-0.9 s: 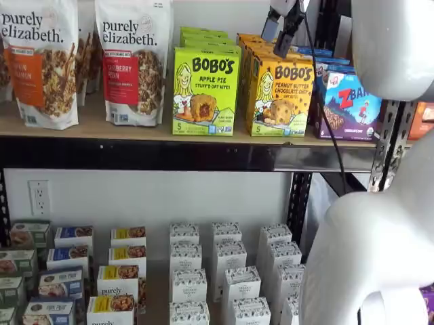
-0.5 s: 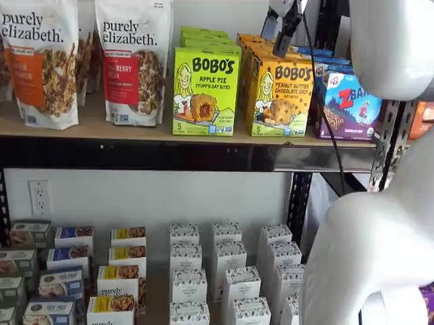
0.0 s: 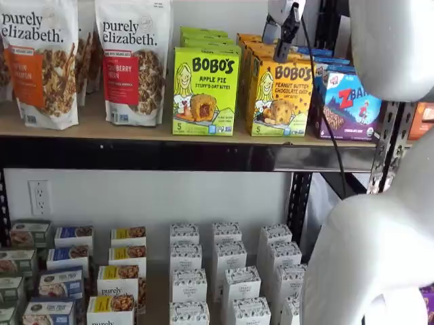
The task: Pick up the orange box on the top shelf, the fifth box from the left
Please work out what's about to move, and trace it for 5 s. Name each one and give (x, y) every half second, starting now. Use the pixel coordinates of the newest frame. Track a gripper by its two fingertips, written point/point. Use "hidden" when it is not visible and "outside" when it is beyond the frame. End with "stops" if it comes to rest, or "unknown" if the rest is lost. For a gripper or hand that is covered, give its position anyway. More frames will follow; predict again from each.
orange Bobo's peanut butter chocolate chip box: (280, 95) (280, 95) (280, 95) (280, 95) (280, 95) (281, 95) (281, 94) (281, 93) (285, 82) (296, 73) (311, 80)
robot gripper: (279, 61)/(267, 44) (280, 69)/(268, 52) (281, 77)/(269, 60) (280, 83)/(269, 65) (279, 85)/(271, 70) (278, 85)/(272, 73) (278, 85)/(273, 74) (278, 83)/(274, 72) (284, 69)/(280, 59) (296, 61)/(290, 52) (313, 66)/(306, 58)

